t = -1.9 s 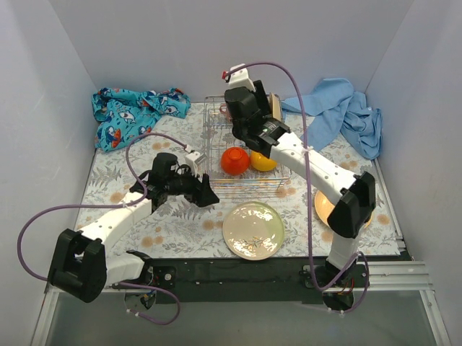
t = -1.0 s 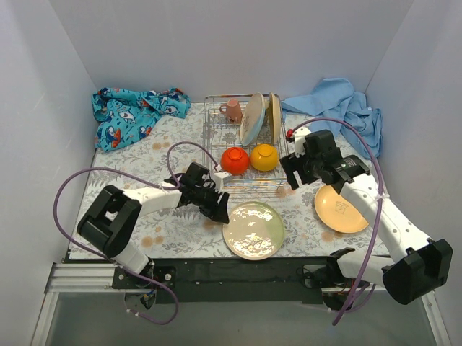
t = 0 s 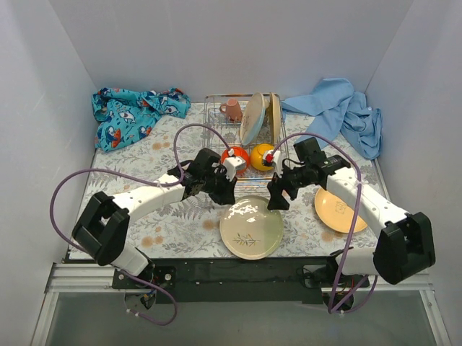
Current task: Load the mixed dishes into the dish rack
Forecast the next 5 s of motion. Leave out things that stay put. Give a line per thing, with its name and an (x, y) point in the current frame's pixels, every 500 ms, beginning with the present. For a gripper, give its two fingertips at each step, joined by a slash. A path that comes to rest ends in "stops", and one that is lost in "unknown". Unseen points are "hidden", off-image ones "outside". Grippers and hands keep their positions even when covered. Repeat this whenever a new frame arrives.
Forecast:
pale green plate: (251, 227) (248, 219) (244, 211) (233, 144) (237, 115) hidden hidden hidden hidden hidden hidden
robot's left gripper: (234, 201)/(235, 202) (235, 191)/(236, 193) (219, 161)/(234, 172) (180, 132)/(181, 132) (200, 162)/(201, 162) (207, 176)/(208, 176) (205, 179)/(209, 179) stops
robot's right gripper: (267, 207)/(272, 191) (256, 206)/(258, 195) (251, 192)/(252, 191) (246, 128)/(248, 126) (243, 106)/(245, 106) (238, 101)/(240, 101) (232, 104)/(234, 103) (225, 100)/(227, 100) (226, 100)/(228, 100) (225, 112)/(227, 112) (225, 115)/(229, 114)

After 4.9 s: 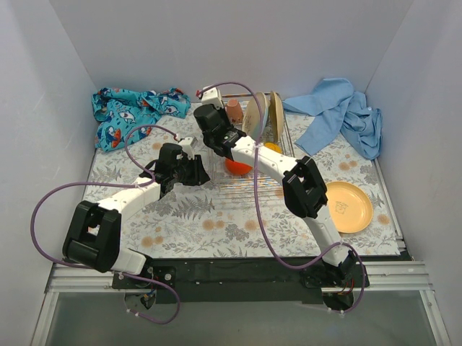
light orange plate: (344, 207) (344, 207) (344, 207) (344, 207) (344, 207) (343, 203) (327, 172) (277, 125) (232, 145) (222, 140) (218, 140)
robot's left gripper: (203, 177)/(209, 178) (202, 177)/(209, 178) (193, 174)/(207, 175) (181, 169)/(199, 168) (180, 171)/(198, 170) (178, 166)/(197, 166) (177, 165)/(196, 164) (185, 138)/(197, 135) (187, 138)/(194, 136) (194, 141)/(195, 141) (194, 142)/(196, 142)
robot's right gripper: (224, 114)/(227, 113) (228, 106)/(233, 104) (283, 124)/(297, 117) (319, 203)/(327, 192) (316, 219)/(322, 210) (320, 219)/(321, 217) (333, 180)/(333, 180) (268, 162)/(268, 162) (244, 173)/(244, 173) (232, 168)/(232, 168) (228, 139)/(236, 110)

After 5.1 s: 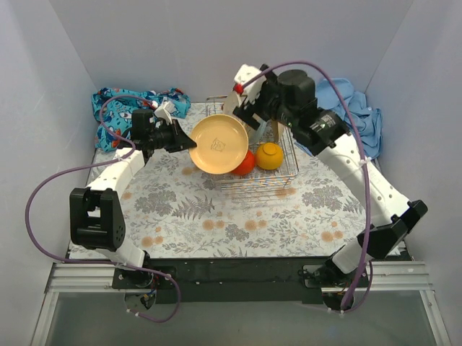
light orange plate: (218, 144) (222, 144) (224, 144) (222, 137) (210, 102) (220, 93) (227, 96) (227, 89) (227, 93) (227, 100) (224, 103)
robot's left gripper: (195, 144)/(197, 144) (201, 144)/(202, 144) (202, 141)/(203, 141) (187, 127)/(200, 127) (179, 146)/(180, 146) (209, 163)/(210, 163) (226, 167)/(227, 167) (209, 166)/(211, 166) (211, 175)/(212, 175) (216, 176)/(217, 176) (187, 168)/(188, 168)
robot's right gripper: (239, 111)/(255, 86) (236, 121)/(250, 106) (237, 127)/(242, 123) (241, 116)/(241, 116) (235, 87)/(235, 87) (233, 87)/(233, 87) (238, 89)/(238, 89) (239, 84)/(239, 84) (239, 89)/(239, 89) (238, 96)/(238, 96) (233, 97)/(233, 97)

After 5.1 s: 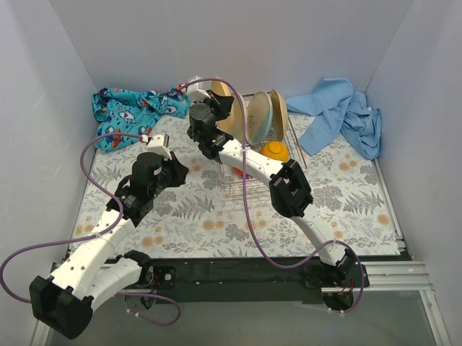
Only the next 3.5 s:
light orange plate: (224, 104) (227, 105) (228, 106) (224, 110) (222, 115) (222, 122) stops
robot's left gripper: (186, 168)/(188, 168) (182, 174)/(184, 174) (182, 178)/(184, 178) (182, 180)/(183, 180) (182, 180)/(184, 180) (168, 174)/(192, 171) (160, 137)/(187, 134) (146, 120)/(172, 114)
robot's right gripper: (233, 97)/(233, 97) (237, 96)/(237, 96) (237, 97)/(237, 97) (231, 103)/(231, 103) (227, 109)/(232, 107) (207, 112)/(222, 101) (255, 91)/(282, 86) (322, 131)/(349, 131)

